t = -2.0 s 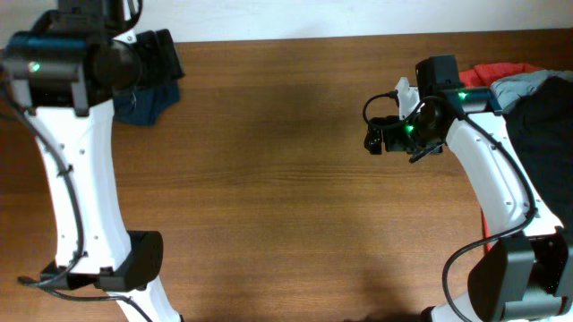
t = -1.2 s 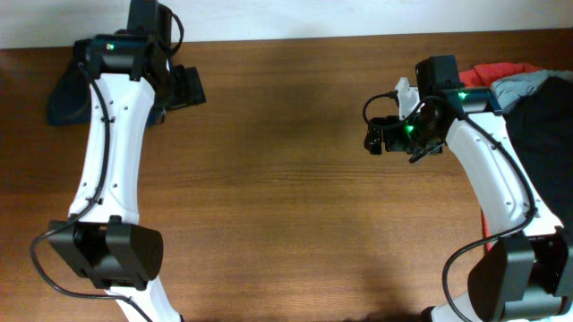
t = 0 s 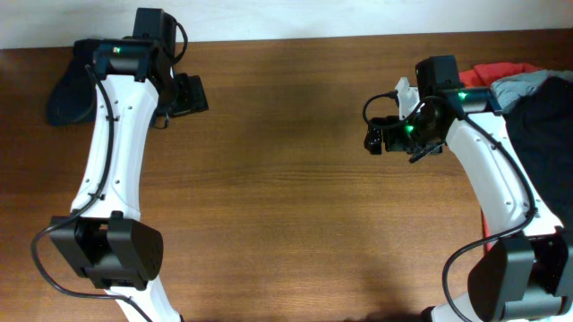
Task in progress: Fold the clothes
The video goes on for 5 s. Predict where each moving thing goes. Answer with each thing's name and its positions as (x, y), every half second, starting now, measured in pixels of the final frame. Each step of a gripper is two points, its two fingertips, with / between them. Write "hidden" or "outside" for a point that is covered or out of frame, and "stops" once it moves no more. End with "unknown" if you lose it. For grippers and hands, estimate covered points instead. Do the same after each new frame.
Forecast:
robot's right gripper: (367, 144)/(406, 145) (367, 143)/(407, 144) (394, 134)/(443, 128) (426, 210)/(485, 194) (399, 202)/(450, 185) (389, 195)/(436, 182) (387, 199)/(432, 187) (384, 203)/(428, 192) stops

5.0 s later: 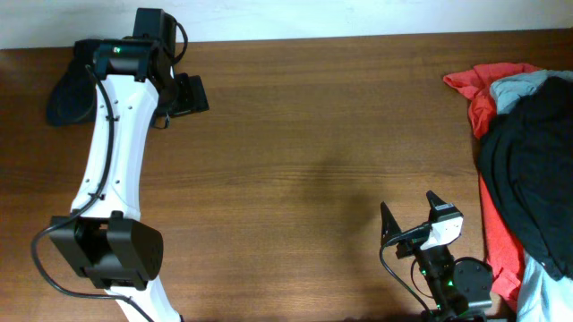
robot's left gripper: (150, 118)/(196, 106) (147, 115)/(195, 101) (119, 115)/(175, 97) (144, 157)/(191, 142) (160, 190)/(202, 178) (163, 207)/(203, 198) (154, 217)/(195, 204) (142, 210)/(189, 202) stops

